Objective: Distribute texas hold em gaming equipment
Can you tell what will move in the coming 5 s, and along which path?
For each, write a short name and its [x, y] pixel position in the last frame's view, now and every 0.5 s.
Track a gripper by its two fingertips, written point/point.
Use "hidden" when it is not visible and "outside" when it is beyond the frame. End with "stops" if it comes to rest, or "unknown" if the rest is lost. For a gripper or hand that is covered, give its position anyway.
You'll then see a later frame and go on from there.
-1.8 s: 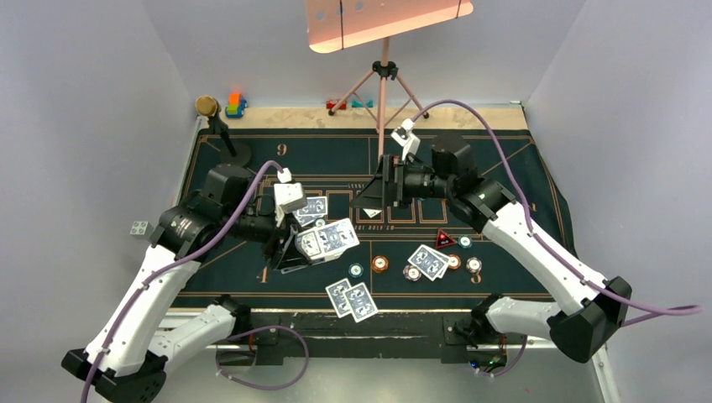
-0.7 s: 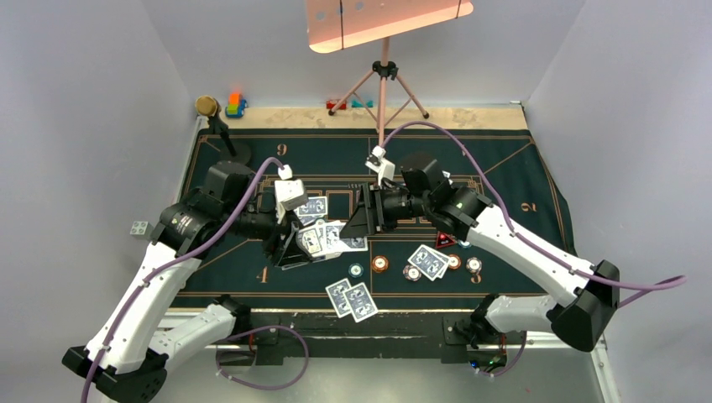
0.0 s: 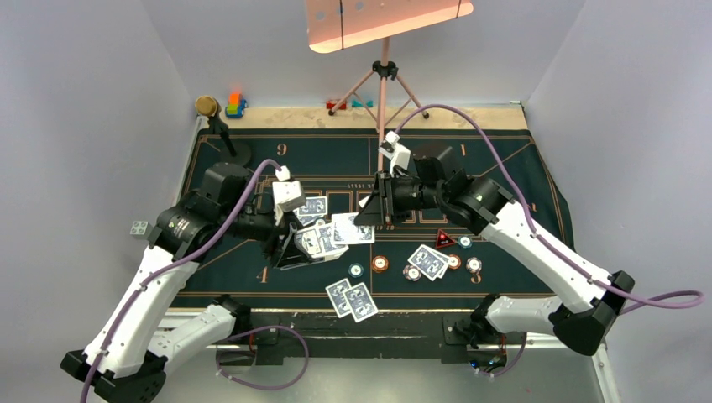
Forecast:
blue-backed red-suit playing card: [354, 228] [370, 200] [388, 194] hidden [380, 204] [380, 208] [380, 208] hidden hidden hidden hidden
robot's left gripper: [308, 234]/[313, 257] [309, 235]/[313, 259] [307, 244]/[310, 268] [307, 247]/[309, 271] [307, 246]/[309, 270] [307, 246]/[309, 271] [309, 242]/[311, 266] stops
robot's right gripper: [356, 220]/[358, 220] [371, 190]/[371, 190] [390, 186]/[390, 186] [379, 197]/[379, 197] [373, 204]/[379, 200] [353, 198]/[371, 191] [361, 187]/[383, 186] [329, 227]/[345, 225] [330, 239]/[338, 239] [337, 244]/[345, 243] [328, 238]/[339, 240]

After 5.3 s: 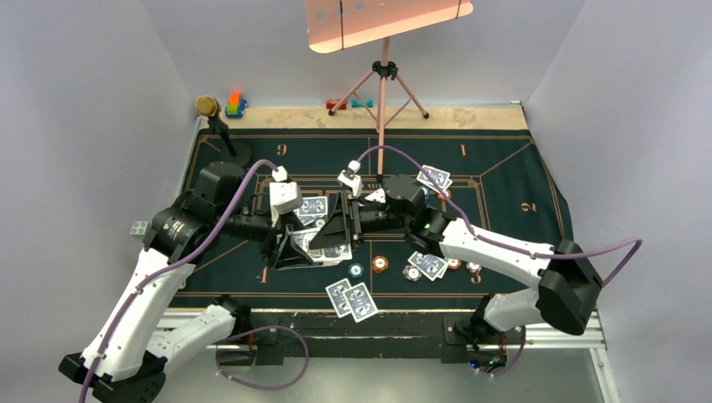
robot's left gripper: [310, 235]/[313, 258] [310, 232]/[314, 259] [299, 239]/[300, 277] [300, 235]/[300, 272] [302, 240]/[302, 263] [300, 229]/[300, 267] [297, 224]/[298, 263] [299, 232]/[298, 266] [299, 234]/[298, 263] [298, 229]/[301, 258] [301, 246]/[302, 273]
robot's right gripper: [310, 245]/[316, 250] [314, 247]/[315, 248] [318, 248]/[319, 248] [316, 246]/[317, 246] [315, 245]/[316, 245] [310, 241]/[312, 242] [309, 240]/[311, 242] [309, 241]/[311, 243] [309, 242]/[312, 244] [308, 241]/[315, 246] [332, 236]/[343, 241]

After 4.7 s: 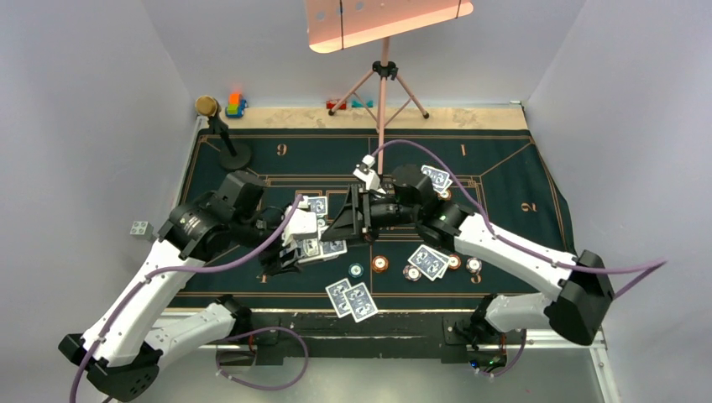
blue-backed black-suit playing card: [327, 243] [328, 245] [328, 242] [330, 240] [338, 237] [351, 229] [362, 221] [373, 216] [384, 212] [390, 213] [390, 214]
robot's right gripper: [322, 238]/[331, 243] [333, 239]/[345, 243] [333, 238]/[343, 242] [329, 241]/[337, 244] [340, 240]/[343, 241] [356, 228]/[356, 228] [376, 200]/[376, 200] [399, 200]/[399, 200] [391, 206]/[391, 206] [370, 219]/[380, 214] [357, 184]/[377, 180]

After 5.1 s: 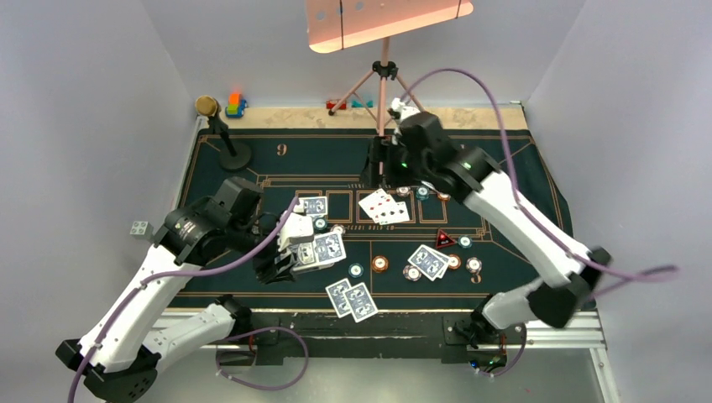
blue-backed playing card: [327, 248] [329, 245] [331, 242] [333, 239] [334, 239] [336, 239] [339, 240] [351, 236] [364, 229] [376, 207] [367, 218]
robot's right gripper: [361, 179]/[387, 177] [335, 231]/[356, 227] [320, 239]/[340, 238] [328, 240]/[342, 239] [336, 236]/[350, 236] [329, 236]/[342, 236] [337, 237]/[345, 237] [351, 232]/[353, 232] [368, 224]/[370, 224] [382, 200]/[384, 200] [374, 205]/[374, 205]

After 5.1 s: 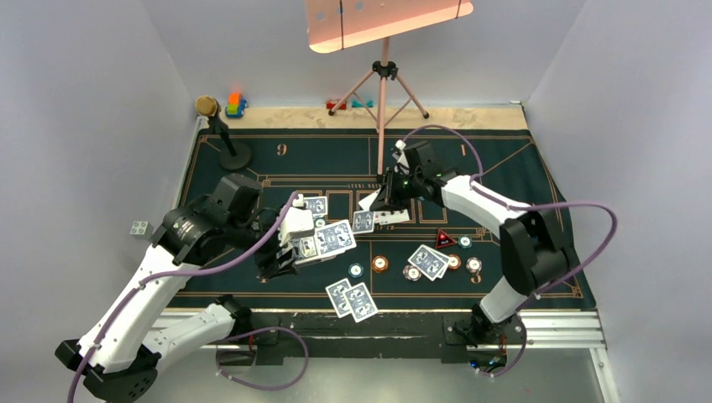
blue-backed playing card: [335, 237] [334, 239] [335, 238] [335, 239] [336, 239] [339, 239] [342, 237] [348, 233] [357, 226] [372, 215] [374, 212]
robot's right gripper: [372, 208]/[372, 208] [377, 208]/[384, 210] [378, 192]/[400, 197] [345, 213]/[361, 213] [326, 238]/[342, 234] [334, 242]/[351, 238] [343, 235]/[350, 234] [352, 229]/[356, 228] [358, 225]/[360, 224] [376, 210]/[376, 210] [377, 209]/[377, 209]

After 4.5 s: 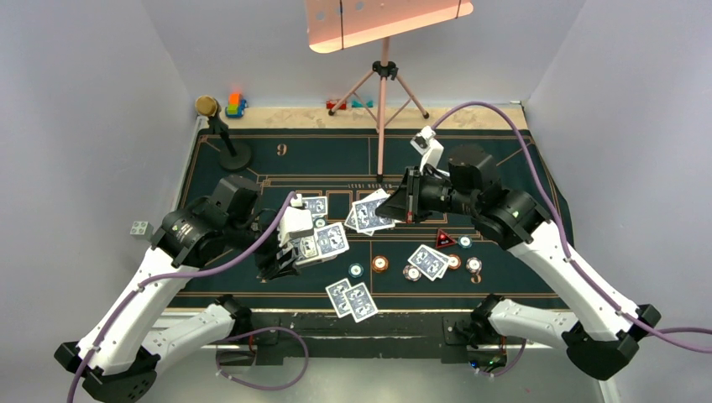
deck of blue-backed cards: [317, 245] [316, 245] [316, 245] [315, 249] [315, 253] [314, 252] [316, 246] [318, 242] [319, 235] [319, 228] [318, 224]
blue-backed playing card: [373, 214] [374, 212] [370, 204] [366, 215] [366, 224] stops
robot's left gripper: [297, 243]/[300, 270] [297, 243]/[300, 270] [296, 243]/[300, 270] [295, 248]/[298, 275] [294, 251]/[297, 278] [293, 251]/[297, 276] [296, 246]/[300, 271] [298, 242]/[303, 267] [301, 235]/[307, 260] [302, 227]/[310, 251] [301, 228]/[309, 252]
robot's right gripper: [377, 210]/[377, 210] [377, 209]/[377, 209] [370, 203]/[370, 203] [365, 209]/[365, 209] [371, 221]/[379, 224] [373, 208]/[391, 212] [338, 212]/[358, 208] [322, 235]/[345, 229] [300, 239]/[328, 232] [312, 236]/[332, 235] [312, 229]/[318, 229]

